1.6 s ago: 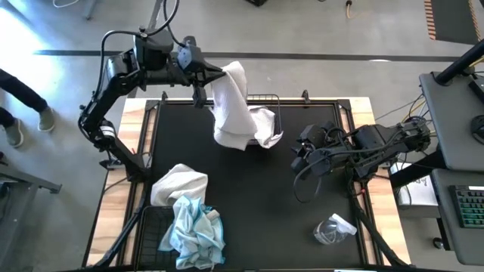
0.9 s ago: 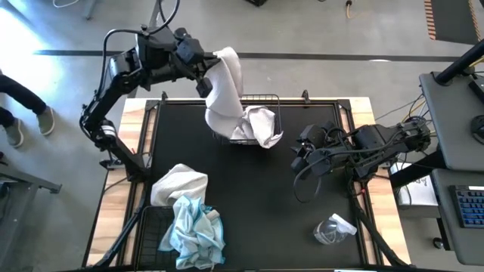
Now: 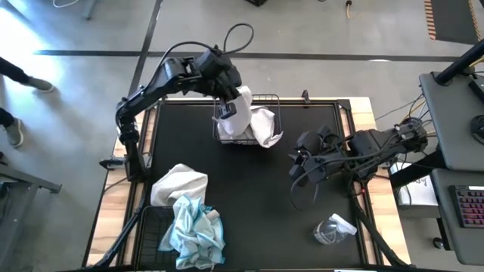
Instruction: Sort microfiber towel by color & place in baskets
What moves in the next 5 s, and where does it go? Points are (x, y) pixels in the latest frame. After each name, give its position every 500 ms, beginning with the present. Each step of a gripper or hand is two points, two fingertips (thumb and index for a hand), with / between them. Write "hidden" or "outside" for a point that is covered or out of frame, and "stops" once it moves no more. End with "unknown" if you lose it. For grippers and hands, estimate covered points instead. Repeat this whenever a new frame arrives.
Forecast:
white waffle towel: (236, 116) (237, 122) (237, 127) stops
left gripper: (237, 96)/(241, 94) (231, 101)/(237, 97) (223, 107)/(231, 100) (206, 110)/(214, 104) (189, 119)/(194, 113) (169, 149)/(175, 144) (163, 163)/(172, 159) (161, 174)/(172, 170) (164, 177)/(177, 173) (167, 180)/(180, 175) (169, 182)/(182, 177)

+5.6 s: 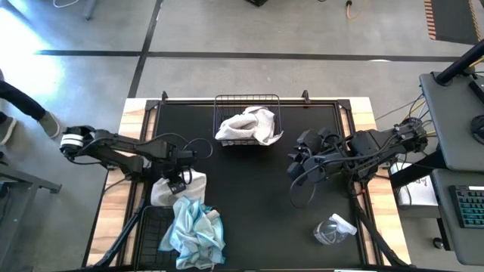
white waffle towel: (179, 187) (179, 187) (179, 187) (180, 188) (182, 189) (188, 183) (192, 162) (194, 144) (198, 133) (200, 114) (203, 85)
left gripper: (172, 184)/(185, 179) (173, 183)/(184, 180) (177, 182)/(180, 181) (177, 182)/(180, 180) (177, 179)/(180, 177) (177, 170)/(180, 169) (178, 155)/(180, 153) (179, 141)/(180, 139) (179, 130)/(180, 127) (181, 104)/(181, 101) (189, 77)/(189, 74)

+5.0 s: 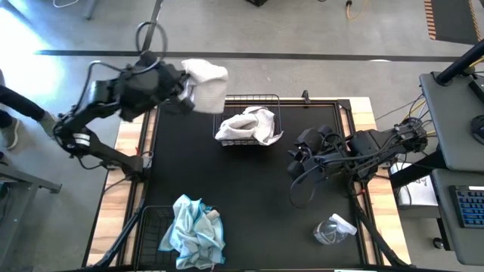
white waffle towel: (203, 85) (211, 83) (219, 82) (228, 93) (237, 108) (239, 107) (242, 108) (242, 111) (243, 115) stops
left gripper: (189, 77)/(189, 74) (200, 75)/(201, 73) (210, 74)/(212, 72) (223, 86)/(225, 84) (233, 101)/(236, 99) (236, 101)/(241, 97) (237, 101)/(244, 96) (234, 101)/(243, 95) (232, 101)/(241, 95) (234, 87)/(231, 79) (209, 92)/(207, 85)

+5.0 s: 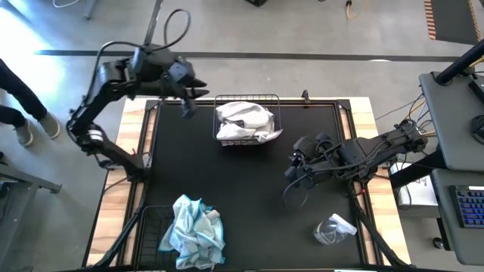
left gripper: (209, 92)/(207, 85) (188, 105)/(187, 97) (183, 116)/(182, 109) (180, 123)/(179, 117) (181, 130)/(181, 124) (187, 136)/(186, 131) (189, 149)/(189, 144) (177, 154)/(179, 148) (172, 154)/(174, 148) (175, 156)/(178, 150) (179, 157)/(181, 152)

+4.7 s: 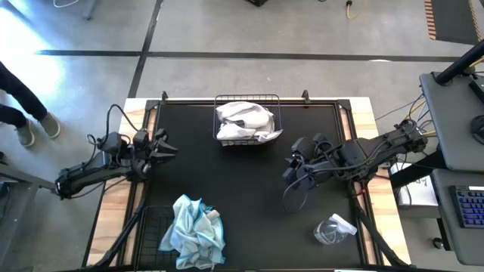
left gripper: (176, 156)/(178, 150) (181, 158)/(183, 153) (185, 160)/(187, 154) stops
right gripper: (291, 150)/(284, 159) (291, 150)/(284, 159) (291, 150)/(285, 158) (292, 147)/(286, 155) (297, 141)/(290, 149) (302, 142)/(297, 149) (306, 144)/(303, 151) (311, 144)/(309, 150) (315, 145)/(314, 151) stops

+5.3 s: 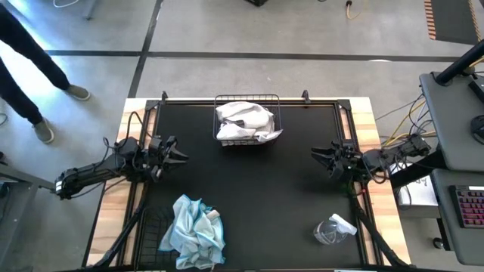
human hand: outside outside outside outside outside outside (7, 57)/(10, 60) (44, 51)/(46, 55) (81, 45)/(83, 50) (118, 39)/(119, 45) (136, 40)/(137, 46)

